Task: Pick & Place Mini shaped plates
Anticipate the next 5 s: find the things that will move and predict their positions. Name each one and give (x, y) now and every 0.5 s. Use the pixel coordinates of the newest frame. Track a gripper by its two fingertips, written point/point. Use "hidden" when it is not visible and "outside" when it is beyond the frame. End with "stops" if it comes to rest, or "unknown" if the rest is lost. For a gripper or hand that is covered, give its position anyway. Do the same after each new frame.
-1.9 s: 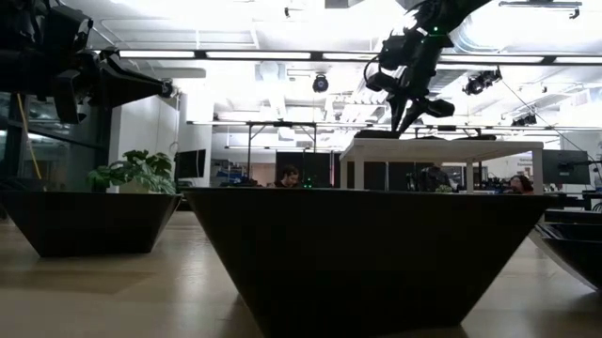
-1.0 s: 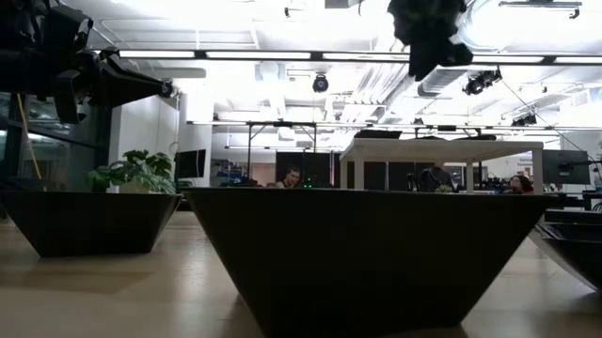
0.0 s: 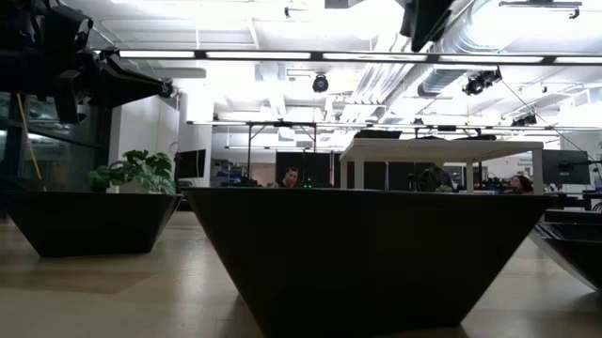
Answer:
robot's right gripper: (415, 45)/(413, 53) (340, 83)/(341, 89) (307, 148)/(306, 150) (289, 162)/(292, 161) (292, 171)/(295, 170) (287, 195)/(290, 193) (296, 205)/(297, 202) (296, 214)/(297, 211) (295, 212)/(296, 211) (290, 201)/(290, 201) (286, 125)/(286, 125)

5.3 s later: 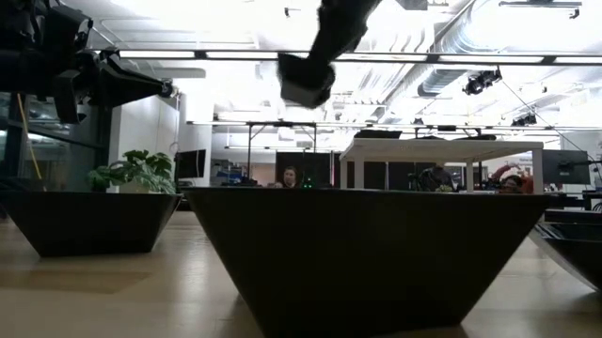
small black angular dish: (305, 80) (359, 72) (379, 81) (377, 103) (375, 121) (376, 126) (376, 127) (377, 135) stops
robot's right gripper: (310, 70)/(310, 70) (378, 51)/(378, 51) (395, 84)/(395, 84) (384, 109)/(384, 109) (382, 116)/(382, 116) (382, 124)/(382, 124) (382, 124)/(382, 124) (385, 125)/(383, 125) (383, 105)/(381, 105) (407, 74)/(404, 78) (452, 28)/(438, 41)

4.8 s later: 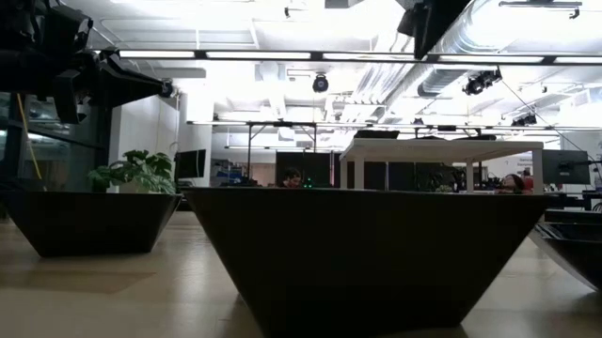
robot's right gripper: (431, 49)/(422, 58) (490, 9)/(468, 27) (574, 11)/(533, 47) outside/(569, 110) outside outside outside outside outside outside outside

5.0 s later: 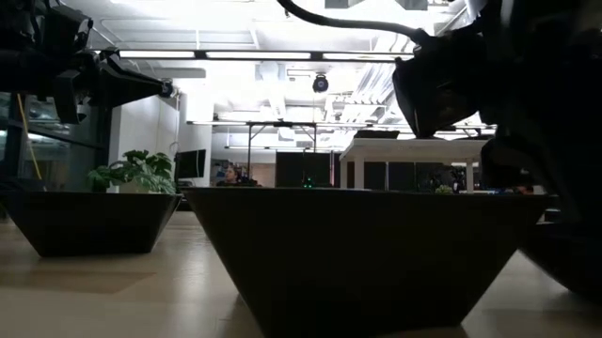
shallow black oval dish: (586, 258) (569, 164) (549, 81) (507, 58) (464, 67) (453, 84) (458, 100) (471, 113) (471, 126) (468, 130) (468, 134)
robot's right gripper: outside (583, 179)/(583, 179) (545, 83)/(545, 83) (509, 63)/(509, 63) (476, 67)/(476, 67) (467, 84)/(467, 84) (478, 94)/(478, 94) (502, 105)/(502, 105) (494, 120)/(494, 120) (487, 123)/(488, 123) (487, 123)/(489, 123)

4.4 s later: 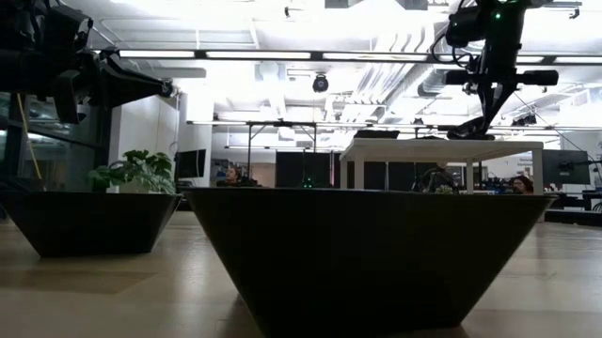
robot's right gripper: (488, 123)/(488, 123) (487, 123)/(489, 123) (486, 123)/(490, 123) (472, 106)/(480, 108) (471, 92)/(477, 95) (492, 60)/(492, 67) (480, 68)/(483, 76) (479, 135)/(494, 148) (403, 163)/(442, 195) (377, 163)/(424, 203) (384, 210)/(420, 236)

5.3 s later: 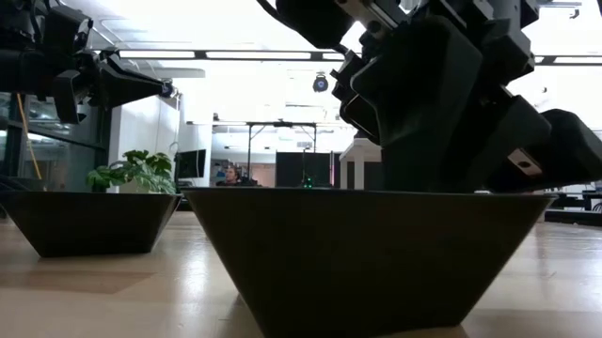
black flared angular dish: (367, 256) (384, 249) (351, 125) (340, 28) (369, 44) (377, 63) (370, 65) (366, 72) (368, 94) (372, 117) (375, 129)
robot's right gripper: (395, 218)/(414, 230) (405, 221)/(406, 221) (385, 127)/(386, 127) (365, 46)/(365, 46) (386, 47)/(386, 47) (392, 67)/(392, 67) (383, 69)/(383, 69) (385, 70)/(385, 70) (379, 91)/(379, 91) (390, 116)/(390, 116) (389, 124)/(389, 124)

